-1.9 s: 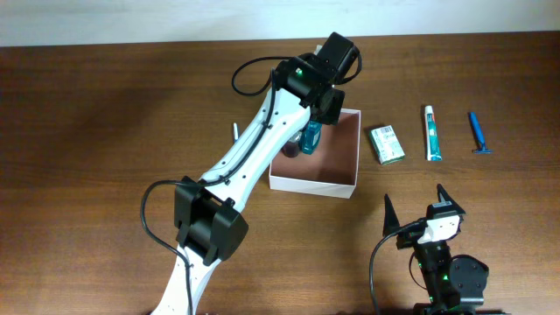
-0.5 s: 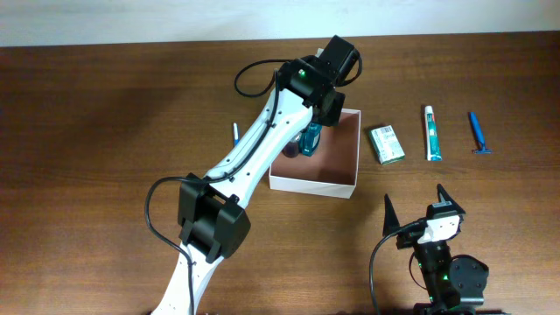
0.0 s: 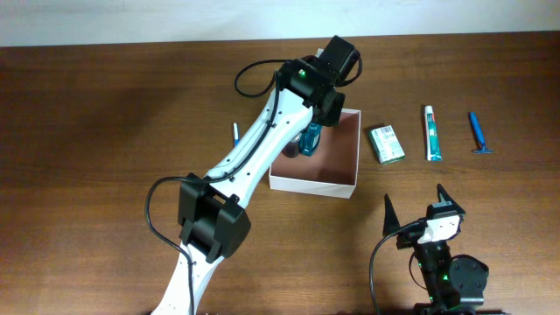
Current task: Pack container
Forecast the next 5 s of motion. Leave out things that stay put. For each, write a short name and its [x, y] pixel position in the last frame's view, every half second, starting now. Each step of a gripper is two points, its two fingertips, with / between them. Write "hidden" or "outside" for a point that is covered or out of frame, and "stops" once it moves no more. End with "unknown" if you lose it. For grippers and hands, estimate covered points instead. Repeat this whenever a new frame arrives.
left gripper: [307, 121]/[327, 124] [307, 121]/[327, 124] [307, 121]/[328, 125] [308, 122]/[328, 126] [308, 123]/[328, 126] [307, 119]/[331, 123] [304, 107]/[335, 113] [279, 86]/[311, 96] [224, 66]/[244, 85] [169, 46]/[176, 74] [155, 45]/[161, 76]

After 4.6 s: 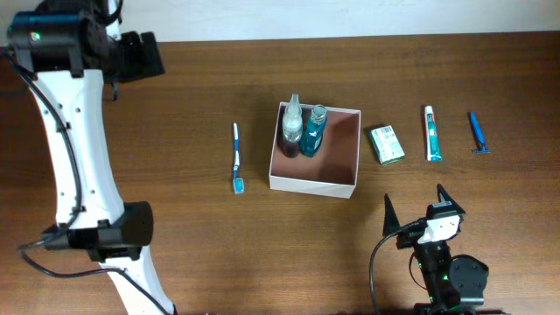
left gripper: [157, 42]/[163, 72] [154, 46]/[160, 77] [150, 51]/[157, 81] stops
right gripper: [386, 194]/[438, 184] [390, 192]/[445, 181] [395, 190]/[451, 177] [395, 176]/[447, 166] [395, 160]/[441, 153] [395, 143]/[435, 139] [377, 149]/[416, 143] [373, 144]/[410, 145] [365, 139]/[403, 149] [368, 140]/[403, 148] [370, 141]/[402, 148]

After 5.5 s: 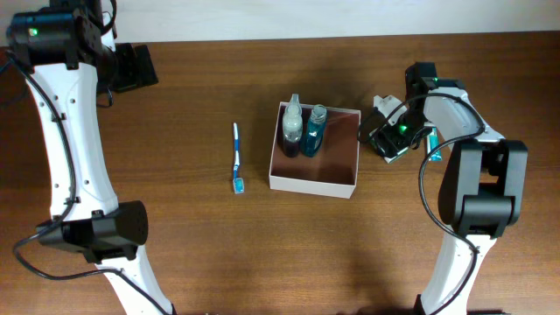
green and white soap box: [388, 144] [390, 140] [396, 128] [411, 100] [393, 108] [353, 114] [349, 116] [353, 112] [349, 117] [345, 126] [344, 130]
right gripper: [373, 143]/[402, 148] [377, 138]/[403, 145] [384, 126]/[409, 131] [400, 101]/[429, 101] [382, 109]/[410, 110] [342, 115]/[370, 116] [337, 114]/[365, 116] [338, 108]/[367, 113] [334, 112]/[364, 117] [330, 121]/[360, 126] [329, 125]/[359, 130]

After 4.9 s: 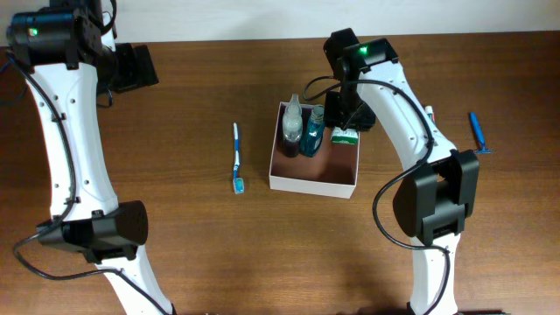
green and white soap box: [345, 129] [343, 136] [333, 161] stops
toothpaste tube: [432, 134] [432, 134] [432, 134] [432, 134] [432, 134] [432, 134] [432, 134] [432, 134] [437, 131] [441, 127] [414, 130]
right gripper: [329, 124]/[360, 129] [327, 130]/[358, 135] [322, 129]/[367, 135] [344, 76]/[403, 89] [435, 92]/[489, 101] [441, 109]/[489, 114] [425, 126]/[467, 127] [412, 141]/[451, 140] [422, 134]/[450, 133] [431, 128]/[449, 127] [409, 123]/[424, 123]

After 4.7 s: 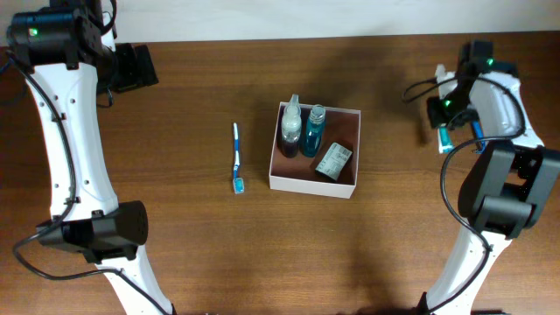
toothpaste tube: [443, 126] [396, 132] [349, 138] [316, 148] [306, 165] stops
right gripper: [435, 125]/[449, 124] [392, 121]/[407, 123] [349, 118]/[365, 121] [331, 113]/[351, 120] [350, 108]/[377, 120] [456, 84]/[496, 94] [476, 94]/[517, 101] [469, 115]/[507, 118] [460, 131]/[496, 131] [456, 140]/[490, 138] [464, 139]/[485, 137]

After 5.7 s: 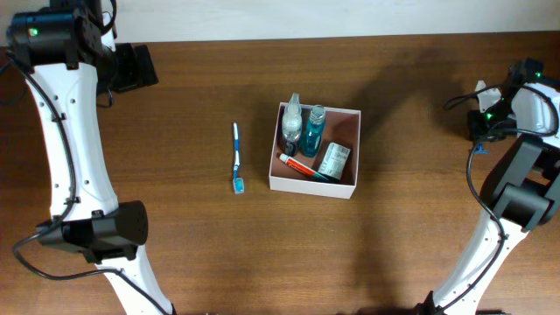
blue razor: [477, 133] [482, 125] [466, 94] [406, 94] [366, 101] [350, 121] [335, 146] [332, 151] stops
right gripper: [472, 137]/[482, 136] [477, 129]/[487, 128] [462, 100]/[473, 100] [402, 98]/[412, 99] [363, 105]/[373, 105] [346, 125]/[356, 124] [338, 137]/[358, 138] [349, 112]/[388, 119] [425, 113]/[469, 133] [484, 124]/[528, 153] [486, 128]/[529, 157]

